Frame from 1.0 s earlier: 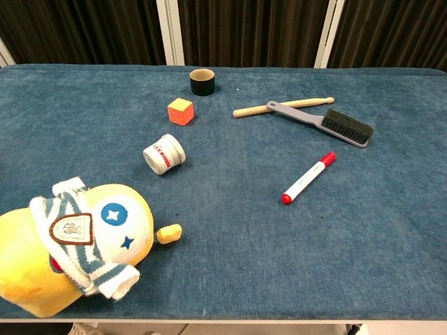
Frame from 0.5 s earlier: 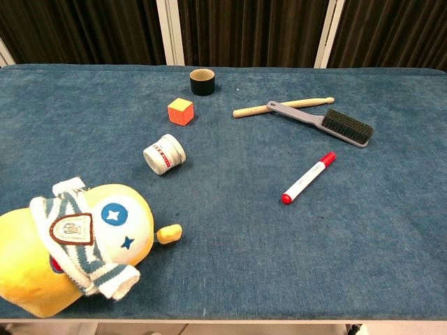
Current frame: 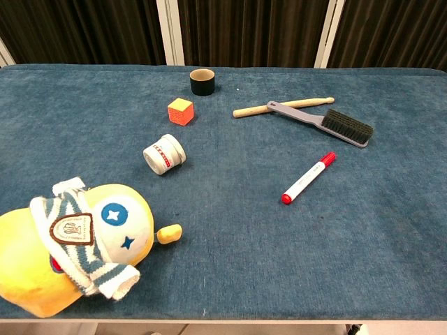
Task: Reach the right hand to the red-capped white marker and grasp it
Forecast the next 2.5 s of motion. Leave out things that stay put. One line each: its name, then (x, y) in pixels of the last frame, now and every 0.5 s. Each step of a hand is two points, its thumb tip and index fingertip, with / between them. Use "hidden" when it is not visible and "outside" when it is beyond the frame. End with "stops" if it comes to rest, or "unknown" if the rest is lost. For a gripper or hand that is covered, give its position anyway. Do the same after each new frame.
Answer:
red-capped white marker: (309, 178) (309, 178) (309, 178) (310, 179) (313, 173) (316, 145)
five-fingered robot hand: outside (369, 157)/(340, 125) (329, 171)/(308, 151) (318, 188)/(306, 175) (311, 182)/(308, 171) (307, 153)/(308, 140)

